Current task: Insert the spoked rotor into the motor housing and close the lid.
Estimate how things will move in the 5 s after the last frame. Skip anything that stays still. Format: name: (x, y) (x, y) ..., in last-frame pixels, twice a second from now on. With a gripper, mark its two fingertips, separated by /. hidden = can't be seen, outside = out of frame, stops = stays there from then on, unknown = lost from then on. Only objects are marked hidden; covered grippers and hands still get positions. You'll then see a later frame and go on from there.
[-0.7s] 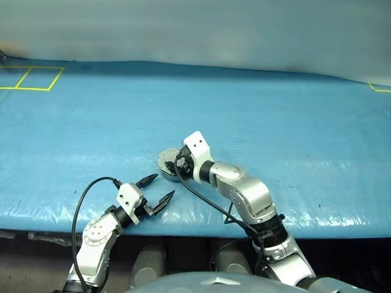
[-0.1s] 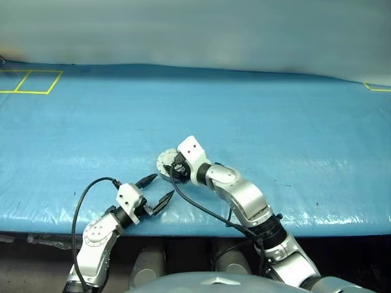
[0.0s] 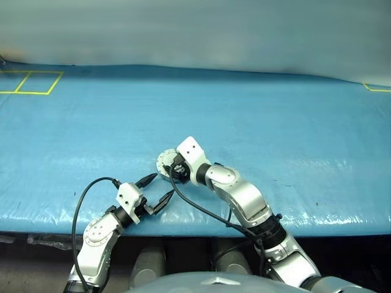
round silver motor housing: (172, 165) (172, 164) (173, 163) (175, 163) (177, 163) (179, 164) (181, 164) (181, 164) (181, 162) (180, 160) (182, 154)
left gripper: (157, 173)/(174, 190) (157, 175)/(174, 191) (158, 176)/(175, 192) (160, 172)/(172, 184) (162, 167)/(170, 174) (165, 162)/(167, 164) (166, 162)/(168, 164) (166, 163)/(168, 165) (164, 161)/(166, 163) (160, 158)/(161, 160) (156, 152)/(157, 155)
right gripper: (163, 165)/(170, 172) (164, 164)/(171, 171) (164, 162)/(171, 170) (169, 162)/(171, 170) (174, 161)/(170, 170) (180, 161)/(169, 170) (188, 161)/(182, 168) (188, 162)/(190, 166) (189, 161)/(191, 165) (190, 159)/(193, 163) (193, 154)/(195, 159)

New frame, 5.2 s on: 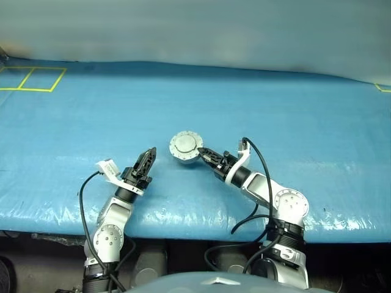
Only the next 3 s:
round silver motor housing: (186, 147) (173, 142) (161, 146) (154, 150) (130, 149) (109, 146) (106, 148)
left gripper: (155, 147)/(153, 153) (163, 139)/(161, 148) (164, 135)/(162, 147) (157, 138)/(156, 149) (131, 137)/(132, 148) (101, 133)/(103, 146) (66, 137)/(66, 157)
right gripper: (198, 148)/(199, 153) (187, 144)/(189, 150) (180, 144)/(182, 149) (183, 138)/(184, 142) (186, 136)/(188, 138) (186, 138)/(187, 141) (184, 139)/(185, 141)

